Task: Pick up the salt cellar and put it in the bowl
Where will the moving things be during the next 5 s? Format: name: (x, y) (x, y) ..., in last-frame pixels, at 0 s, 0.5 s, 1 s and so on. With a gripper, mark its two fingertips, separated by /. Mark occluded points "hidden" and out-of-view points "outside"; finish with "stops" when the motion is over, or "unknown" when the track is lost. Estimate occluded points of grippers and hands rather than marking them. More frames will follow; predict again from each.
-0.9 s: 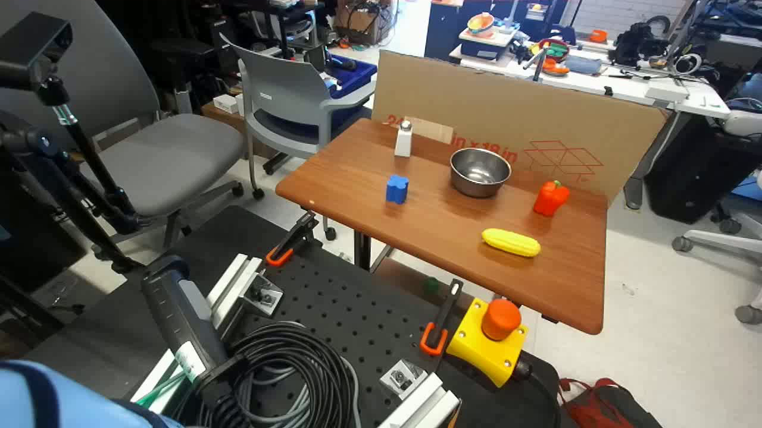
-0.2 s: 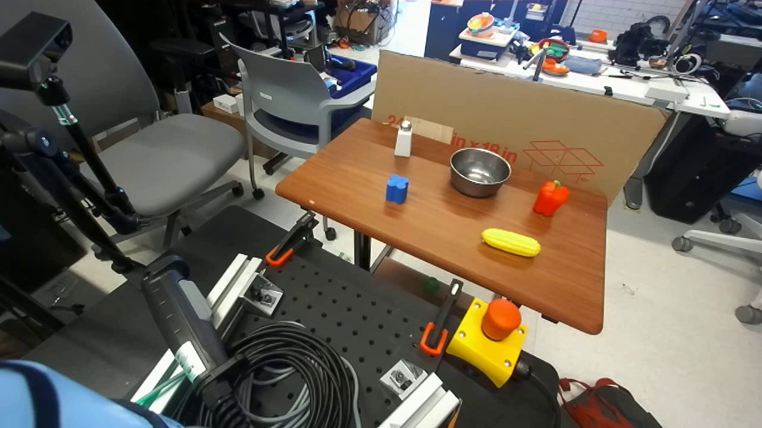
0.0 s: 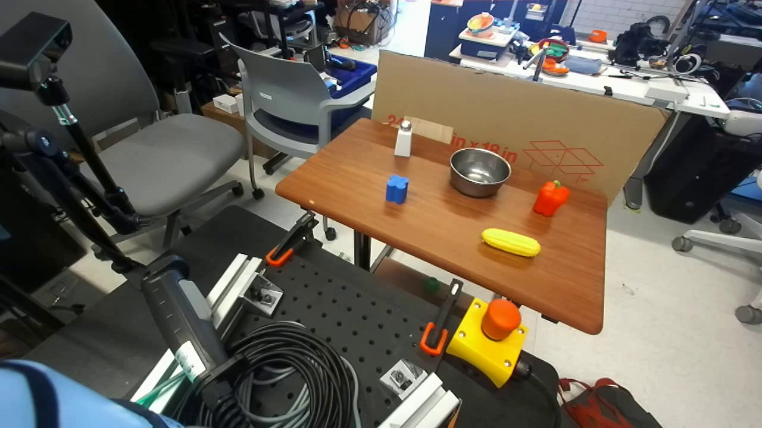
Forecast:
white salt cellar: (404, 139) (404, 139) (404, 139) (404, 139) (404, 139) (404, 139) (403, 138) (412, 131) (439, 114) (464, 122) (472, 138)
gripper: outside (414, 1)/outside (431, 60)/(381, 56) (435, 91)/(389, 86) (423, 115)/(382, 112) (425, 131)/(387, 128) (416, 135)/(393, 133) (413, 128)/(400, 127) (453, 107)/(437, 105) (476, 118)/(460, 114) (483, 136)/(467, 132)

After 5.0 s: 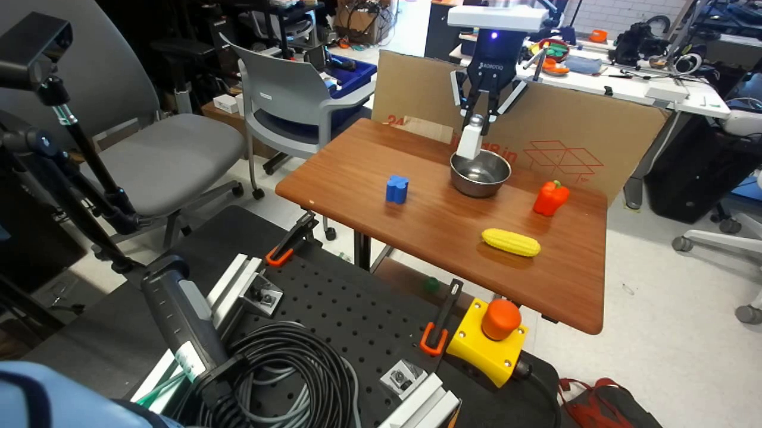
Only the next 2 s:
white salt cellar: (472, 138) (478, 156) (478, 162) stops
gripper: (483, 136)/(467, 132) (490, 153)/(475, 149) (495, 154)/(473, 148) (503, 143)/(465, 134) (497, 118)/(457, 107)

